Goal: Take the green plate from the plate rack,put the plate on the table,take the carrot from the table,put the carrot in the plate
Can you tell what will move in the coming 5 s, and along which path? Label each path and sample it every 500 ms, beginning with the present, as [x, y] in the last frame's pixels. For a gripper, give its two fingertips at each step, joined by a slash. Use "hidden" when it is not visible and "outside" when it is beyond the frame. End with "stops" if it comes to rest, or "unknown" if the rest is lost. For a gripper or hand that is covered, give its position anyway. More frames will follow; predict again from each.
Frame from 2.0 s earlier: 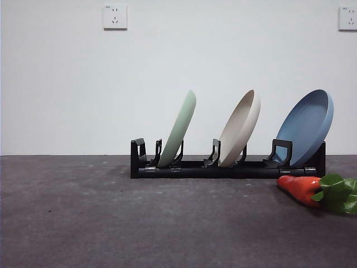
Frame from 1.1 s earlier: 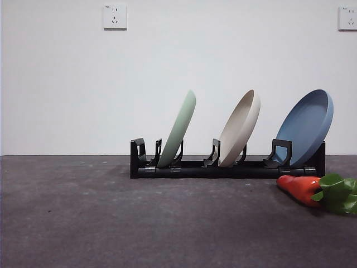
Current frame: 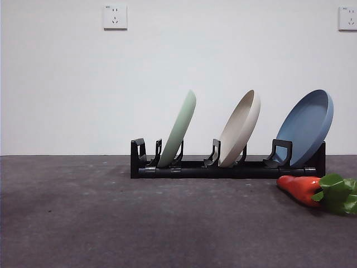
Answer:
green plate: [177, 128] [177, 128] [177, 128] [177, 128] [177, 128] [178, 127] [179, 125] [166, 50] [153, 18] [172, 147] [179, 194]
left gripper: outside outside outside [157, 61]/[190, 37] [172, 91]/[203, 76] [190, 103]/[202, 99] [195, 101]/[199, 100] [183, 16]/[187, 16] outside [200, 189]/[201, 200] [200, 191]/[206, 229]

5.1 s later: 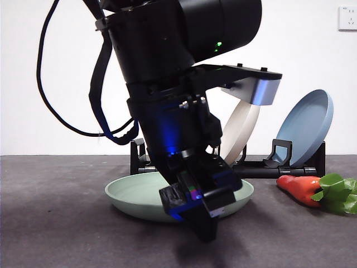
carrot with green leaves: [320, 193] [320, 193] [320, 193] [320, 193] [278, 144] [204, 147] [202, 188] stops
right gripper: outside [320, 53]/[356, 55] [282, 173]/[338, 173] [302, 202]/[329, 193] [257, 150]/[285, 142] [181, 154]/[209, 146] [177, 190]/[218, 184] [171, 176]/[232, 178] outside outside outside

